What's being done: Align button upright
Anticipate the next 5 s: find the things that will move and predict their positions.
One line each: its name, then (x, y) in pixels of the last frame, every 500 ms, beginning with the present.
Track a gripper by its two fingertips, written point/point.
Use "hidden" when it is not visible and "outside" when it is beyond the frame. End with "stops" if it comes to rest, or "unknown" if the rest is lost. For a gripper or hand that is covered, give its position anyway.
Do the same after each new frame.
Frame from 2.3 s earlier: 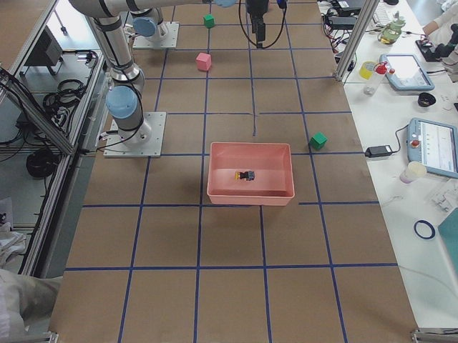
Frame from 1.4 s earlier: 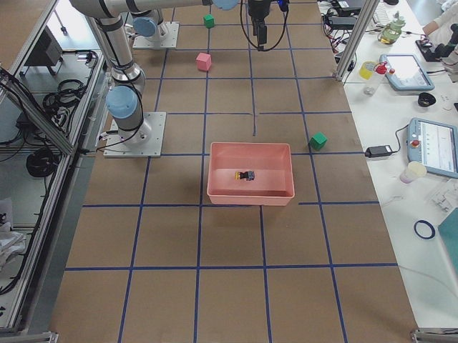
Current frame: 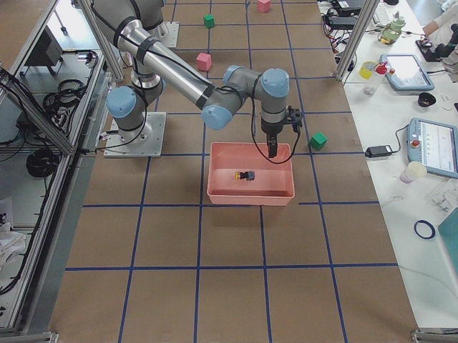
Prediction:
robot's right gripper: (270, 138)/(272, 157) (262, 154)/(263, 173) (259, 159)/(259, 177) (258, 160)/(259, 179) (258, 161)/(258, 180) (258, 162)/(258, 181) (258, 163)/(258, 181) (258, 163)/(258, 181) (255, 162)/(255, 181) stops

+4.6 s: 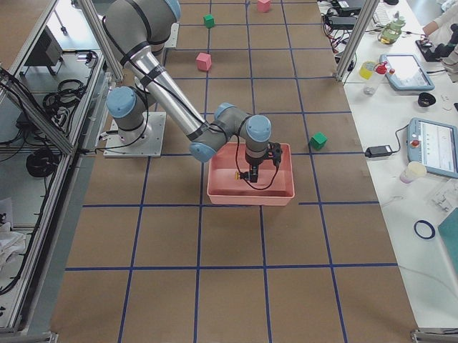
yellow-capped black push button: (245, 175) (245, 175) (245, 175) (245, 174) (246, 172) (251, 162) (256, 152) (258, 120) (259, 87) (260, 62) (257, 62)
robot's right gripper: (253, 162)/(253, 180) (252, 163)/(252, 180) (250, 163)/(250, 180) (249, 167)/(249, 178) (250, 169)/(250, 177) (254, 165)/(255, 173) (262, 147)/(264, 155) (272, 108)/(274, 115) (268, 69)/(269, 75) (264, 58)/(263, 64) (262, 58)/(261, 64)

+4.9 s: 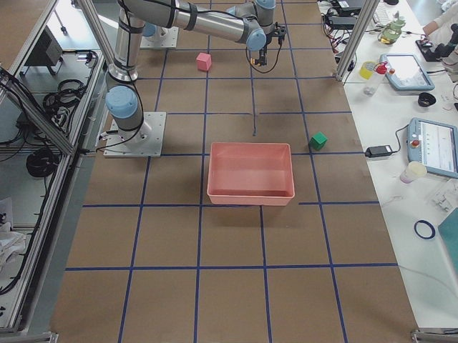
yellow-capped black push button: (258, 61) (255, 64) (254, 66) (253, 68) (252, 69) (251, 71) stops
robot's right gripper: (262, 58)/(262, 64) (260, 61)/(259, 66) (258, 64)/(257, 69) (257, 65)/(256, 71) (256, 66)/(255, 72) (255, 68)/(254, 73) (255, 69)/(254, 74) (253, 70)/(252, 75) (255, 61)/(253, 71) (260, 51)/(260, 64) (260, 54)/(263, 68)

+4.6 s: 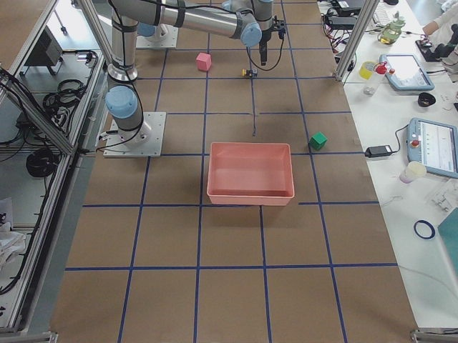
robot's left gripper: outside outside outside/(250, 10) (248, 21)/(248, 31) (248, 39)/(249, 47) (247, 53)/(246, 63) (246, 63)/(245, 72) (246, 68)/(245, 76) (248, 69)/(248, 73) (259, 62)/(259, 66) (255, 54)/(257, 58)
robot's right gripper: (262, 52)/(263, 65) (258, 51)/(260, 65) (253, 36)/(256, 51) (252, 36)/(255, 50) (252, 38)/(256, 52) (252, 39)/(257, 53) stops

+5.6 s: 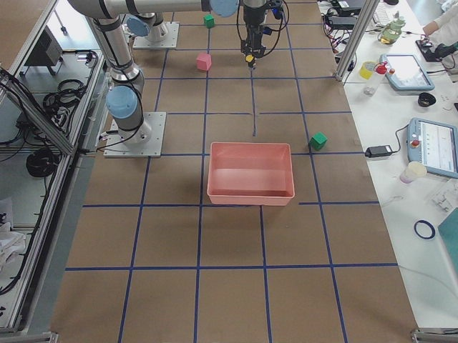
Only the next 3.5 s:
yellow-capped black push button: (250, 61) (251, 66) (252, 70) stops
robot's left gripper: (246, 62)/(252, 64) (248, 69)/(254, 71) (248, 70)/(255, 72) (247, 63)/(261, 67) (250, 42)/(265, 45) (238, 8)/(248, 13) outside outside

